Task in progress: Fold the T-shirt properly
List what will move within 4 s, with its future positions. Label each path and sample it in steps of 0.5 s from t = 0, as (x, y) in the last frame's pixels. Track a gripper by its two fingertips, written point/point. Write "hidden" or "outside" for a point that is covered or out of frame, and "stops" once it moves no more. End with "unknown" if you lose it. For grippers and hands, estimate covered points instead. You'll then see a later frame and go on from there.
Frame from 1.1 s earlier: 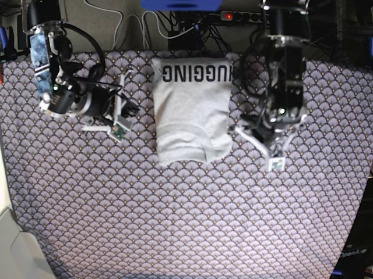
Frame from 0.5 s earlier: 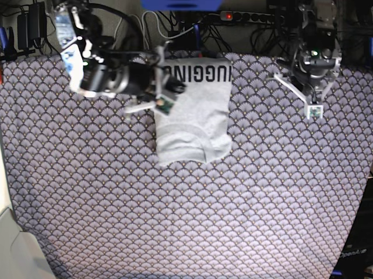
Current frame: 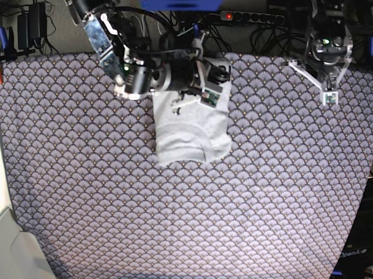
robot's left gripper: (311, 77)/(311, 77) (314, 76)/(314, 76) (314, 77)/(314, 77) (329, 81)/(329, 81) (329, 57)/(328, 57) (284, 21)/(284, 21) (272, 8)/(271, 8) (257, 4)/(256, 4) (258, 8)/(258, 8)
robot's right gripper: (225, 75)/(225, 76) (211, 68)/(211, 69) (201, 76)/(201, 77) (201, 82)/(200, 83) (120, 78)/(119, 79) (92, 24)/(91, 25) outside outside (109, 3)/(108, 3)

